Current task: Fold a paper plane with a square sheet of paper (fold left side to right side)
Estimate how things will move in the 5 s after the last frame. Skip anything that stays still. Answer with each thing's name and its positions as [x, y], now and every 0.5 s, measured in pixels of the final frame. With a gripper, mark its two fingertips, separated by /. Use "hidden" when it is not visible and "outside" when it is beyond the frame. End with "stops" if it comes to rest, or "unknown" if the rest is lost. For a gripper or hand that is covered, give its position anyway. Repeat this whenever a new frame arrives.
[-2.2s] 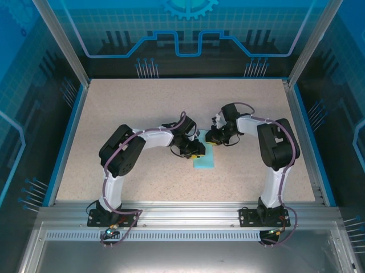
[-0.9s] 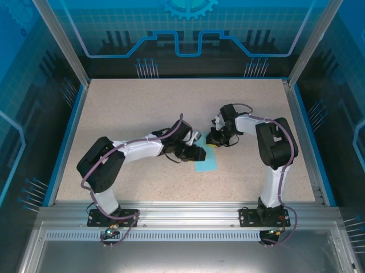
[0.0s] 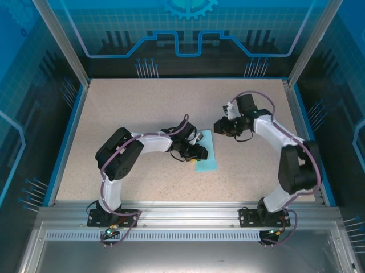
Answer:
robot's left gripper: [200, 160]/[206, 159] [199, 160]/[206, 159] [199, 160]/[207, 159] [201, 156]/[209, 154] [199, 150]/[206, 148] [197, 136]/[204, 133] [193, 135]/[200, 132] [201, 139]/[209, 137] [201, 135]/[209, 133] [193, 125]/[201, 122] [186, 137]/[194, 135]
robot's right gripper: [213, 131]/[216, 132] [210, 163]/[212, 163] [212, 166]/[214, 166] [213, 166]/[214, 166] [213, 165]/[214, 165] [213, 165]/[214, 165] [213, 165]/[214, 165] [214, 164]/[214, 165] [214, 165]/[215, 165] [212, 163]/[215, 164] [215, 144]/[223, 146]

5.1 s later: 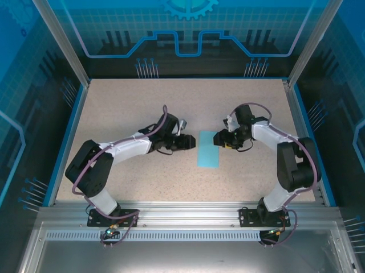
robot's left gripper: [186, 146]/[195, 144] [188, 149]/[196, 147] [189, 148]/[197, 146] [190, 148]/[199, 148] [200, 154]/[209, 160] [208, 159]/[219, 168] [210, 158]/[220, 168] [212, 162]/[214, 164] [212, 162]/[212, 162] [210, 158]/[210, 159] [206, 155]/[206, 155]
robot's right gripper: [214, 144]/[222, 146] [211, 133]/[219, 136] [211, 134]/[217, 136] [211, 137]/[217, 139] [211, 141]/[216, 143] [209, 141]/[214, 144] [208, 140]/[213, 143] [208, 140]/[213, 144] [207, 139]/[214, 144] [221, 127]/[229, 133] [219, 160]/[220, 160]

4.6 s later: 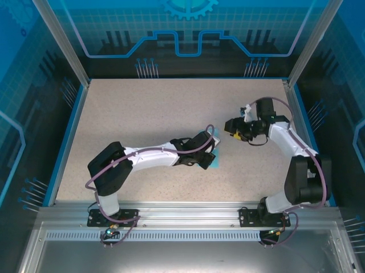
robot's left gripper: [209, 158]/[210, 158] [205, 155]/[206, 155] [204, 155]/[204, 155] [202, 153]/[202, 153] [201, 150]/[201, 150] stops
robot's right gripper: [223, 130]/[230, 134] [217, 161]/[219, 162] [215, 165]/[217, 166] [215, 165]/[217, 166] [215, 165]/[217, 166] [215, 166]/[217, 166] [215, 166]/[217, 166] [215, 166]/[217, 166] [214, 161]/[217, 162] [208, 146]/[208, 147] [205, 148]/[206, 149]

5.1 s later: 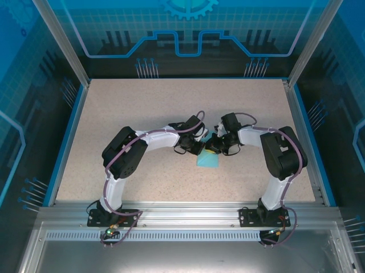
robot's left gripper: [199, 151]/[199, 151] [199, 151]/[199, 151] [194, 146]/[200, 148] [202, 156]/[207, 158] [202, 161]/[207, 163] [199, 165]/[203, 167] [193, 171]/[197, 172] [203, 159]/[207, 160] [201, 163]/[204, 164] stops
robot's right gripper: [205, 149]/[206, 150] [206, 150]/[207, 151] [206, 150]/[207, 151] [206, 150]/[207, 151] [206, 151]/[207, 151] [206, 151]/[207, 151] [206, 151]/[207, 152] [207, 151]/[207, 152] [209, 154]/[209, 154] [207, 159]/[207, 159] [207, 160]/[207, 160]

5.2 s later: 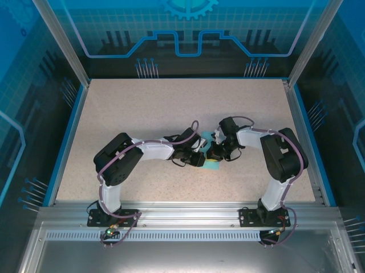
robot's left gripper: [201, 163]/[202, 164] [201, 163]/[202, 164] [200, 163]/[202, 164] [207, 157]/[210, 158] [210, 161]/[213, 162] [204, 165]/[206, 166] [193, 169]/[196, 170] [188, 160]/[197, 161] [199, 154]/[204, 155] [196, 152]/[197, 152] [195, 151]/[198, 151]
robot's right gripper: [207, 159]/[207, 159] [215, 155]/[215, 155] [218, 153]/[218, 153] [218, 153]/[218, 153] [218, 153]/[218, 153] [218, 154]/[218, 154] [217, 154]/[217, 154] [220, 137]/[229, 141] [218, 146]/[226, 150] [212, 148]/[219, 152] [206, 147]/[212, 152]

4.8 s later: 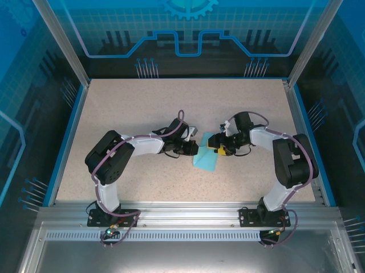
light blue paper: [208, 152] [207, 145] [205, 126] [199, 107] [194, 114] [194, 122] [190, 135] [185, 148] [186, 150] stops
robot's left gripper: [196, 151]/[197, 152] [185, 147]/[193, 148] [171, 136]/[184, 135] [181, 125]/[186, 128] [184, 127]/[184, 128] [184, 132]/[184, 132] [175, 143]/[175, 144] [186, 154]/[189, 155] [187, 145]/[200, 146] [162, 153]/[176, 148] [163, 153]/[176, 148]
robot's right gripper: [207, 147]/[214, 151] [208, 149]/[209, 150] [207, 125]/[207, 125] [199, 115]/[199, 115] [198, 119]/[198, 119] [216, 116]/[226, 113] [243, 136]/[263, 141] [244, 139]/[264, 144] [228, 138]/[244, 142] [191, 136]/[202, 137] [187, 137]/[198, 138]

